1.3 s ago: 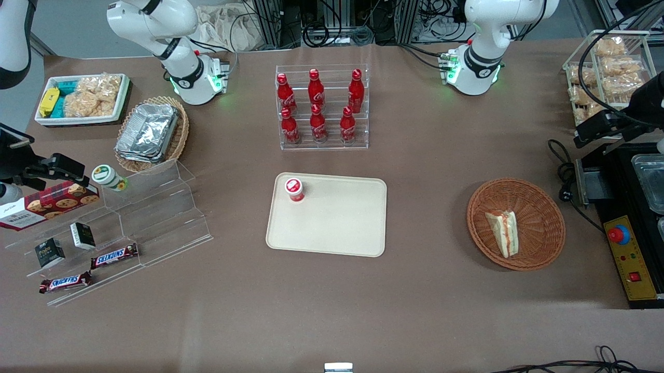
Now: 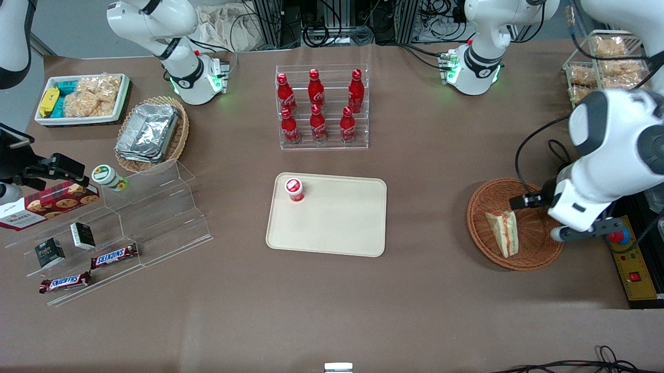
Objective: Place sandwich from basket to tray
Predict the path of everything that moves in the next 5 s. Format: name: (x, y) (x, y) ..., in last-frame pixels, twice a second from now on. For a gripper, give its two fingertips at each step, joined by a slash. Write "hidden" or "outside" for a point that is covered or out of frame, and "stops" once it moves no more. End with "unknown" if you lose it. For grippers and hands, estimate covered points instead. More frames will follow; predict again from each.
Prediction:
wrapped triangular sandwich: (503, 232) (503, 232) (503, 232) (508, 227) (530, 206) hidden hidden hidden hidden (363, 212) (363, 212)
right gripper: (533, 203)/(537, 218) (523, 215)/(531, 222) (513, 226)/(525, 226) (509, 231)/(524, 224) (527, 210)/(545, 204) (484, 208)/(501, 202) (420, 212)/(436, 205) (357, 215)/(372, 209) (356, 216)/(370, 210) (366, 216)/(384, 209) (453, 207)/(466, 210)

